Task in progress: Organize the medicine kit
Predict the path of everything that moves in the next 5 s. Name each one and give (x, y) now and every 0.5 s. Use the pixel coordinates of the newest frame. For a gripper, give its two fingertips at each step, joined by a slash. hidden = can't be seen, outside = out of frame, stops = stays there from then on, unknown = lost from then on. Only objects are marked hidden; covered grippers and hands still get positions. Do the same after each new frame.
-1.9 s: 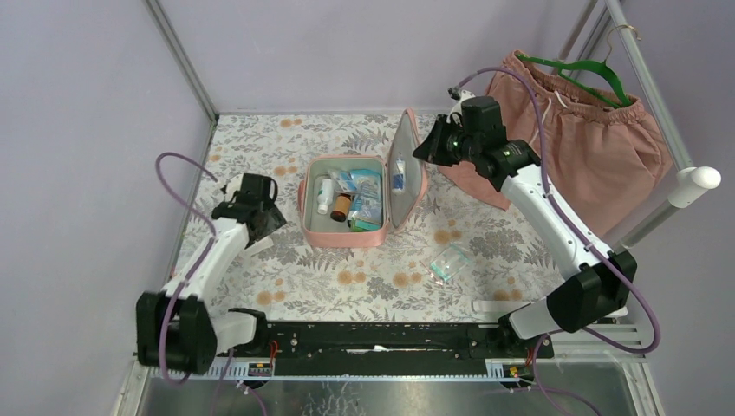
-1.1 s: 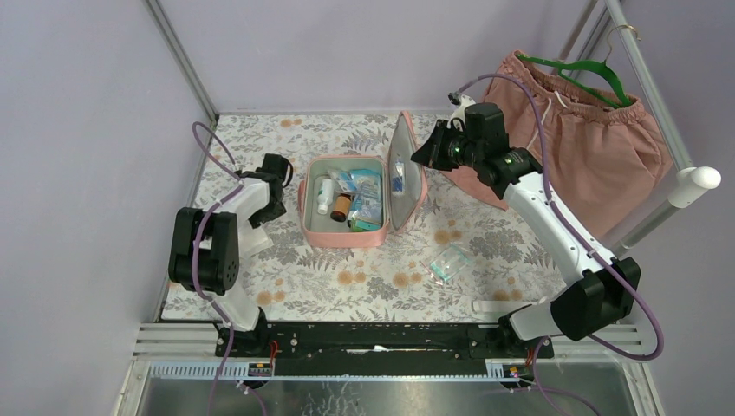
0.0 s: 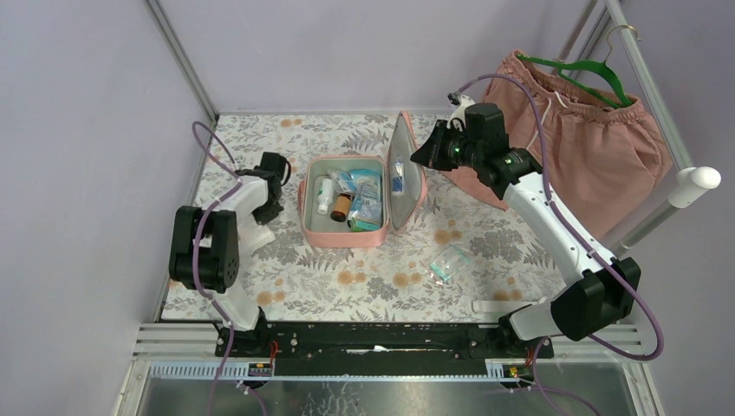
white sachet with blue print: (257, 239) (305, 180) (372, 155) (389, 148) (390, 149) (393, 154) (395, 159) (399, 155) (404, 148) stops
robot's left gripper: (262, 222)/(262, 222) (289, 168)/(289, 168) (375, 147)/(375, 147) (386, 140)/(386, 140) (394, 151)/(394, 151) (394, 145)/(394, 145) (393, 155)/(393, 154) (376, 138)/(386, 136) (379, 251)/(393, 255) (426, 278)/(441, 285) (436, 256)/(452, 263)
robot's right gripper: (413, 158)/(414, 158) (410, 160)/(412, 160) (407, 162)/(408, 163) (407, 163)/(408, 163) (408, 165)/(409, 165) (409, 165)/(410, 166) (410, 166)/(411, 167) (412, 167)/(413, 167) (422, 148)/(423, 148) (429, 147)/(430, 148) (430, 149)/(431, 149)

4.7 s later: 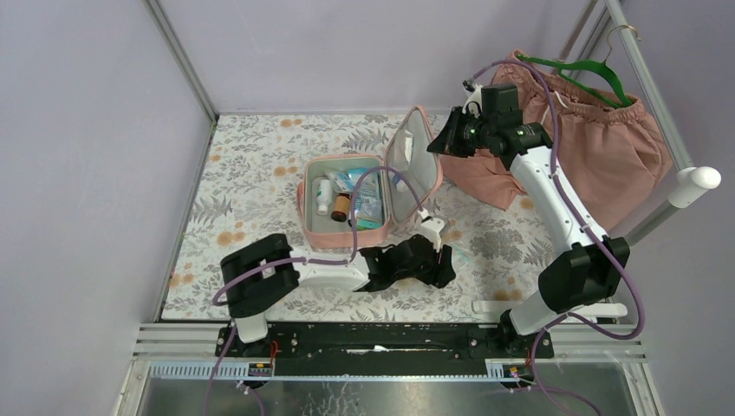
clear zip bag with teal edge: (449, 264) (450, 265) (451, 265) (445, 270) (435, 275) (413, 277) (410, 277) (410, 277) (410, 277) hidden hidden
robot's left gripper: (439, 266)/(455, 273) (437, 254)/(453, 262) (429, 253)/(445, 262) (437, 260)/(439, 261) (427, 267)/(427, 267) (401, 251)/(401, 251) (379, 266)/(394, 269) (411, 287)/(426, 301) (401, 284)/(416, 304) (403, 279)/(413, 294) (410, 283)/(413, 287)

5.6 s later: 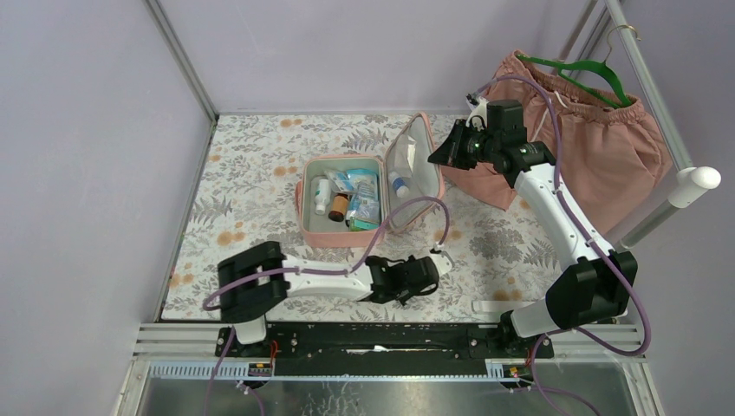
clear zip bag with teal edge: hidden (390, 259) (396, 215) (407, 179) (412, 179) (410, 185) stops
robot's left gripper: (408, 286)/(408, 286) (405, 274)/(405, 274) (383, 190)/(383, 190) (406, 164)/(406, 164) (409, 165)/(409, 165) (405, 174)/(405, 174) (408, 189)/(408, 189) (406, 191)/(406, 191) (399, 191)/(399, 191) (396, 189)/(401, 188) (381, 161)/(399, 159)
robot's right gripper: (430, 159)/(431, 160) (430, 160)/(431, 161) (429, 172)/(430, 172) (424, 173)/(425, 174) (422, 173)/(423, 174) (420, 173)/(421, 174) (418, 173)/(419, 174) (419, 173)/(420, 174) (416, 175)/(416, 175) (414, 176)/(415, 176) (421, 174)/(423, 175)

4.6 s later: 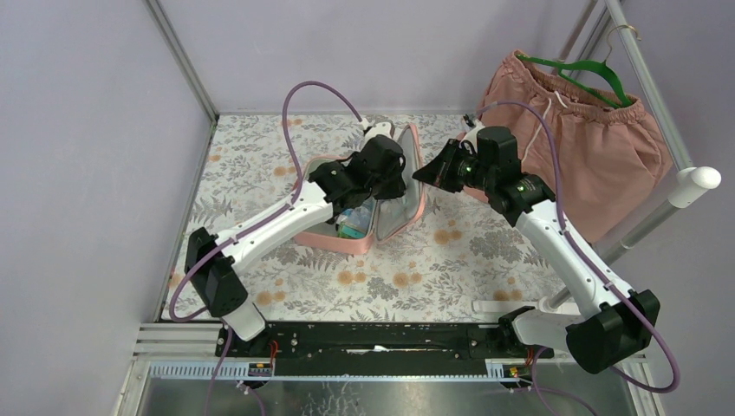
pink medicine case: (361, 195) (363, 197) (400, 195) (406, 200) (405, 205) (404, 208) (404, 208) (404, 208) (378, 211) (355, 216) (350, 217)
white sachet with blue print: hidden (405, 169) (444, 167) hidden hidden hidden hidden hidden hidden hidden hidden
clear zip bag with teal edge: (405, 191) (412, 188) (451, 184) hidden hidden hidden hidden hidden hidden hidden hidden
robot's left gripper: (395, 186)/(403, 185) (358, 159)/(376, 155) (306, 181)/(325, 174) (290, 193)/(311, 186) (287, 203)/(308, 196) (287, 210)/(309, 203) (296, 210)/(318, 204) (291, 215)/(314, 209) (293, 219)/(315, 213) (293, 220)/(316, 215) (293, 229)/(315, 221)
robot's right gripper: (415, 175)/(416, 176) (428, 174)/(429, 174) (466, 166)/(467, 167) (446, 156)/(447, 157) (383, 178)/(388, 179) (363, 181)/(374, 184) (459, 174)/(476, 180) (457, 185)/(472, 190) (430, 187)/(443, 191) (406, 196)/(421, 197) (421, 221)/(443, 214)

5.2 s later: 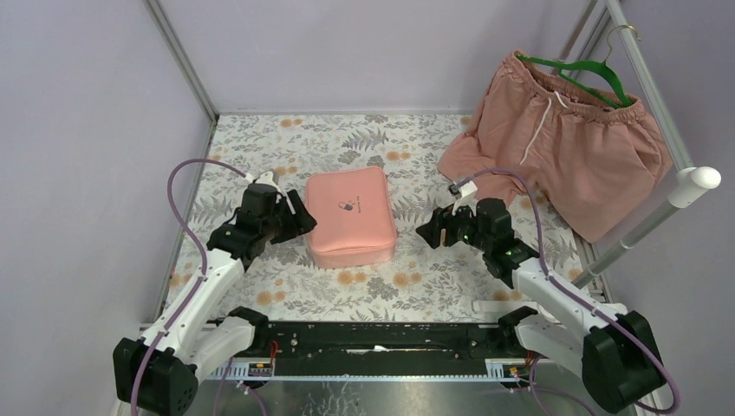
robot's left gripper: (294, 229)/(316, 221) (297, 232)/(319, 224) (298, 231)/(320, 222) (303, 230)/(323, 223) (304, 231)/(324, 224) (304, 232)/(324, 224) (304, 232)/(324, 224) (305, 232)/(324, 224) (308, 234)/(327, 226) (318, 231)/(327, 227) (323, 227)/(323, 227)
robot's right gripper: (417, 230)/(433, 221) (407, 240)/(420, 226) (401, 251)/(410, 237) (397, 248)/(404, 236) (396, 248)/(404, 233) (393, 243)/(397, 233) (395, 235)/(395, 234) (396, 236)/(396, 236) (401, 238)/(401, 238) (403, 247)/(403, 247) (407, 250)/(407, 250)

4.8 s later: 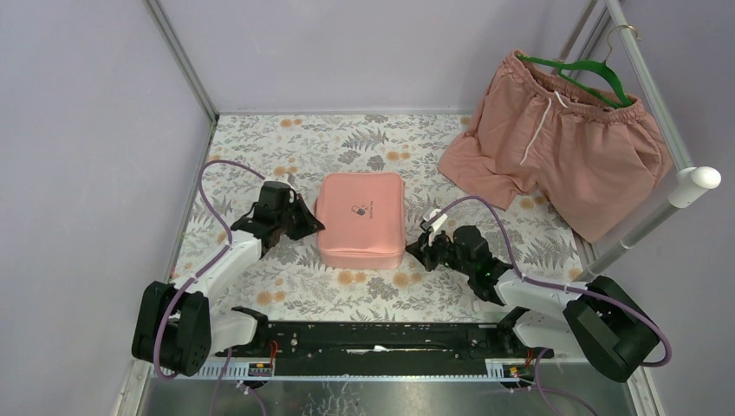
pink medicine case: (361, 221) (362, 223) (363, 227) (361, 230) (359, 230) (355, 224) (348, 215) (343, 214) (344, 214) (346, 212) (354, 211)
robot's left gripper: (324, 227)/(324, 227) (323, 227)/(323, 227) (320, 226)/(320, 225) (318, 226)/(318, 226) (313, 231)/(313, 231) (301, 231)/(316, 225) (329, 220)/(351, 232) (361, 241)/(371, 262) (355, 243)/(363, 261) (357, 249)/(358, 253) (362, 248)/(362, 248)
robot's right gripper: (407, 249)/(407, 249) (408, 256)/(408, 256) (397, 272)/(397, 272) (396, 276)/(396, 276) (398, 274)/(398, 274) (405, 249)/(405, 249) (398, 228)/(398, 228) (398, 231)/(398, 231) (397, 232)/(397, 232) (398, 233)/(398, 233) (406, 238)/(406, 238)

